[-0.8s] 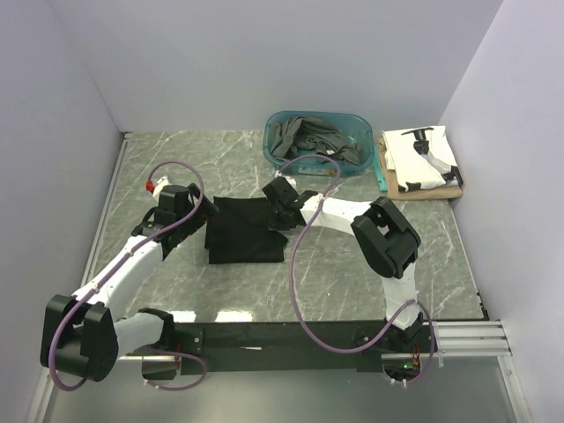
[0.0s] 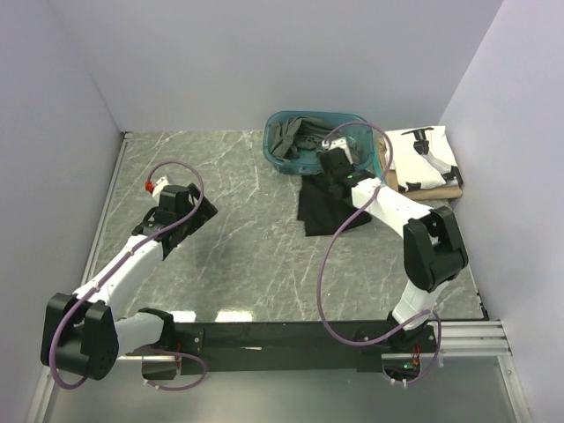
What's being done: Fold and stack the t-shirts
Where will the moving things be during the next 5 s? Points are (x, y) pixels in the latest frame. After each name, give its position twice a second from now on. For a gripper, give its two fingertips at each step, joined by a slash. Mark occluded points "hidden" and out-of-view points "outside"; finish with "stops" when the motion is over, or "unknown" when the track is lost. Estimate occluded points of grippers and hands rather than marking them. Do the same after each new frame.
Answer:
folded black t-shirt: (333, 204) (373, 197) (391, 179) (399, 164) (407, 146) (411, 151) (416, 152) (419, 152) stops
robot's right gripper: (353, 188)/(353, 188) (395, 170)/(395, 170) (409, 153)/(409, 153) (413, 137)/(413, 137) (426, 121)/(426, 121) (433, 132)/(433, 132) (442, 126)/(442, 126) (443, 141)/(444, 141) (438, 139)/(460, 145) (437, 129)/(460, 138) (438, 147)/(460, 158)

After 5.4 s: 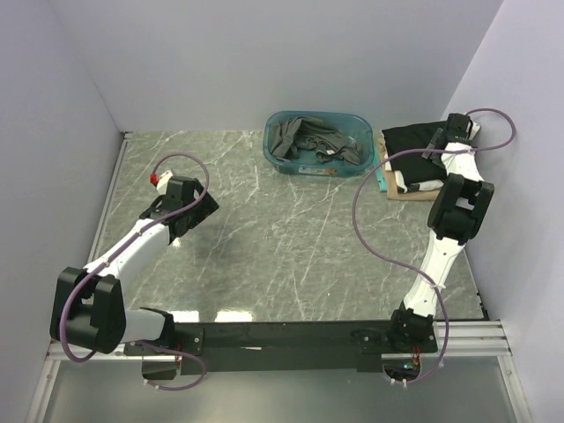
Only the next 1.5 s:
robot's left gripper: (191, 223)/(214, 206) (189, 219)/(212, 202) (183, 213)/(205, 194) (179, 224)/(200, 205)
robot's right gripper: (430, 161)/(451, 172) (436, 135)/(459, 148) (395, 151)/(422, 162) (366, 197)/(391, 207)

